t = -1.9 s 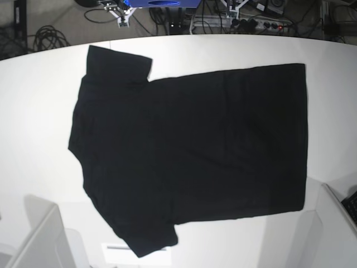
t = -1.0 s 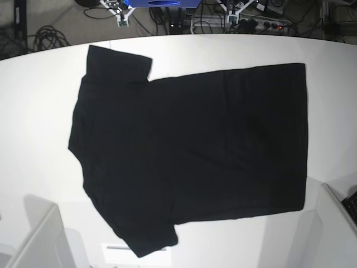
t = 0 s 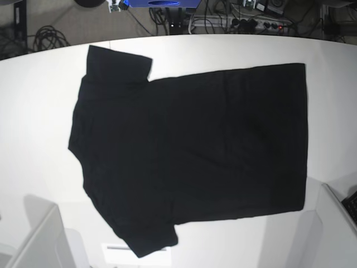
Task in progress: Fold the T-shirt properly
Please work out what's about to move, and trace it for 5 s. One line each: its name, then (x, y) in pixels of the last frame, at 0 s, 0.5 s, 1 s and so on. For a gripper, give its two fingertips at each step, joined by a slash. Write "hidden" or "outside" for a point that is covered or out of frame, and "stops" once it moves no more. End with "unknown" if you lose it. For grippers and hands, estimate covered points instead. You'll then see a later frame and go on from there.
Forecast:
robot's left gripper: outside (265, 2)/(264, 2) (284, 23)/(284, 22) (299, 39)/(297, 39) (320, 51)/(304, 55) (319, 54)/(307, 59) (327, 53)/(316, 59) (324, 59)/(314, 65) (308, 70)/(298, 76) (298, 75)/(294, 78) (297, 74)/(296, 75)
robot's right gripper: outside outside (70, 22)/(70, 22) (86, 63)/(76, 60) (82, 96)/(68, 89) (87, 84)/(74, 76) (93, 82)/(85, 78) (97, 79)/(97, 79) (97, 78)/(96, 78) (96, 78)/(96, 78) (93, 72)/(92, 72)

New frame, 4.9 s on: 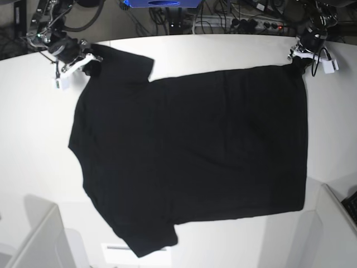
black T-shirt: (185, 146) (184, 134) (186, 127) (188, 122) (190, 124) (193, 128) (197, 133) (199, 137) (198, 142) (197, 145) (197, 145)
robot's left gripper: (295, 76)/(295, 76) (297, 62)/(297, 62) (298, 54)/(297, 54) (301, 59)/(300, 59) (295, 64)/(295, 64) (294, 74)/(294, 74) (307, 74)/(307, 74) (310, 76)/(309, 77) (312, 85)/(312, 85) (314, 94)/(313, 94) (317, 93)/(313, 97)
robot's right gripper: (94, 77)/(94, 76) (92, 60)/(92, 60) (94, 50)/(93, 50) (93, 71)/(93, 71) (96, 99)/(95, 99) (96, 113)/(96, 113) (108, 121)/(107, 121) (111, 138)/(111, 138) (107, 148)/(107, 148) stops

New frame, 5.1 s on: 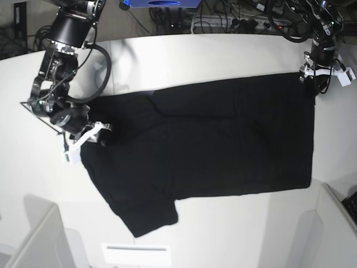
black T-shirt: (197, 145) (196, 145) (195, 145) (195, 145) (195, 145) (195, 145) (196, 145) (196, 142) (191, 129) (187, 117) (186, 111)
robot's left gripper: (319, 92)/(311, 98) (332, 86)/(321, 94) (328, 55)/(319, 64) (323, 69)/(315, 78) (314, 79)/(307, 88) (314, 83)/(307, 92) (310, 85)/(310, 86) (309, 83)/(308, 84) (309, 74)/(309, 75) (311, 65)/(310, 65) (310, 59)/(310, 60)
robot's right gripper: (110, 148)/(102, 146) (69, 144)/(60, 137) (80, 110)/(69, 99) (83, 105)/(73, 94) (84, 110)/(74, 99) (85, 119)/(77, 108) (82, 112)/(82, 111) (84, 107)/(84, 107) (72, 91)/(71, 90) (69, 76)/(69, 75) (68, 66)/(68, 65)

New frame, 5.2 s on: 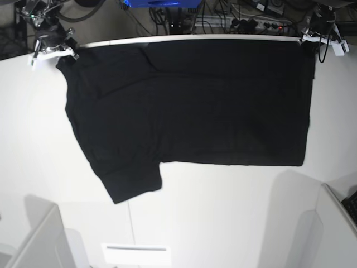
robot's left gripper: (310, 57)/(310, 57) (310, 56)/(309, 57) (321, 54)/(307, 64) (346, 60)/(332, 71) (329, 86)/(329, 86) (332, 87)/(332, 87) (332, 85)/(332, 86) (332, 85)/(332, 86) (332, 85)/(332, 85) (351, 108)/(335, 113) (343, 138)/(329, 146)
robot's right gripper: (68, 64)/(68, 64) (68, 64)/(68, 63) (57, 59)/(50, 50) (50, 79)/(40, 70) (74, 140)/(62, 134) (85, 176)/(75, 169) (101, 192)/(85, 185) (105, 187)/(88, 181) (109, 185)/(99, 182) (104, 182)/(104, 182) (104, 182)/(104, 182)

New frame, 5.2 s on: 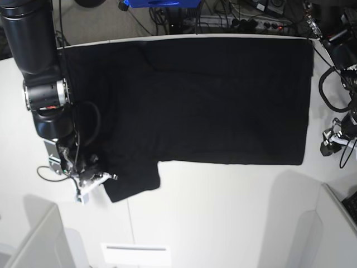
black T-shirt: (185, 107) (185, 107) (185, 107) (185, 107) (184, 107) (183, 106) (182, 104) (181, 102) (180, 97) (180, 91) (180, 86)
robot's left gripper: (337, 148)/(323, 156) (317, 164)/(302, 170) (301, 171)/(285, 176) (294, 169)/(286, 171) (283, 170)/(282, 170) (286, 162)/(286, 162) (291, 155)/(291, 155) (291, 148)/(291, 148) (293, 134)/(292, 133) (288, 113)/(287, 113) (291, 105)/(290, 104)
robot's right gripper: (104, 182)/(104, 182) (104, 182)/(104, 182) (104, 182)/(104, 182) (104, 182)/(104, 182) (106, 185)/(106, 185) (94, 182)/(94, 182) (98, 182)/(98, 182) (88, 175)/(88, 175) (83, 166)/(83, 166) (74, 155)/(73, 155) (74, 141)/(74, 141)

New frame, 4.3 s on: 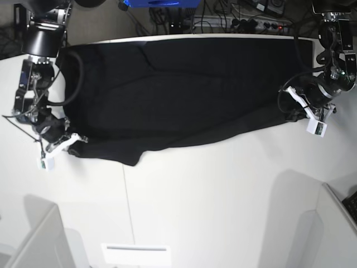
black T-shirt: (180, 93) (180, 88) (179, 84) (179, 82) (180, 80) (181, 77) stops
robot's left gripper: (286, 121)/(286, 121) (291, 107)/(290, 107) (292, 104)/(291, 104) (298, 106)/(297, 106) (305, 109)/(304, 109) (303, 103)/(303, 103) (306, 92)/(305, 92) (306, 85)/(305, 85) (318, 86)/(300, 81) (313, 85)/(313, 85) (297, 78)/(296, 78)
robot's right gripper: (78, 158)/(78, 158) (73, 148)/(73, 148) (75, 135)/(75, 135) (64, 131)/(63, 131) (67, 117)/(67, 117) (64, 104)/(63, 104) (65, 94)/(65, 94) (67, 89)/(67, 89) (74, 83)/(61, 80) (69, 89)/(69, 89) (78, 85)/(78, 85)

